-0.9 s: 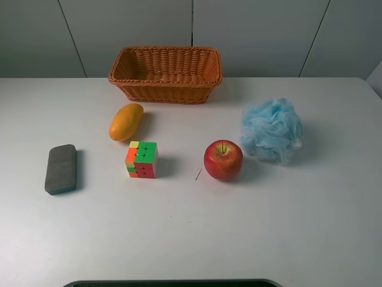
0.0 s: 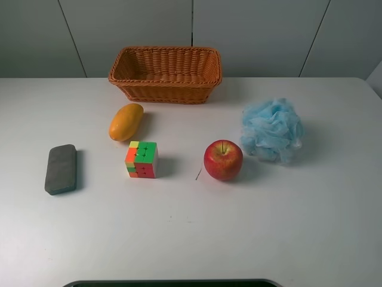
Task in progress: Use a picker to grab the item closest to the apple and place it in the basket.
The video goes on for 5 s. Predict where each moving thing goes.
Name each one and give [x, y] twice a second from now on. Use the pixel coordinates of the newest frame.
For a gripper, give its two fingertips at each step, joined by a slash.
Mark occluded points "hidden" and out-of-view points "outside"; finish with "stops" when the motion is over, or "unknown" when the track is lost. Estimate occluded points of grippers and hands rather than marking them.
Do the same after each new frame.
blue mesh bath pouf: [272, 130] [272, 130] [272, 130] [272, 130] [272, 131] [272, 135] [273, 138] [278, 129] [286, 101] [268, 70] [234, 44]
black robot gripper: outside outside outside [281, 90]/[330, 91] [265, 110]/[310, 108] [251, 132]/[294, 130] [253, 137]/[282, 136] [260, 127]/[279, 127] [266, 98]/[287, 97] [249, 66]/[270, 66] [217, 40]/[235, 41]

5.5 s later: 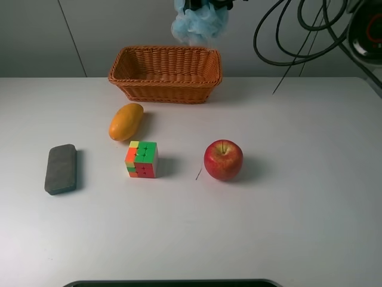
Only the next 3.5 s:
blue mesh bath pouf: [200, 19] [188, 35] [177, 53] [167, 65] [164, 68] stops
black robot gripper: [186, 16]/[201, 17] [177, 33]/[191, 36] [169, 39]/[196, 42] [167, 44]/[200, 47] [177, 30]/[214, 30] [215, 36]/[259, 31] [266, 74]/[312, 69] [331, 165]/[367, 167]

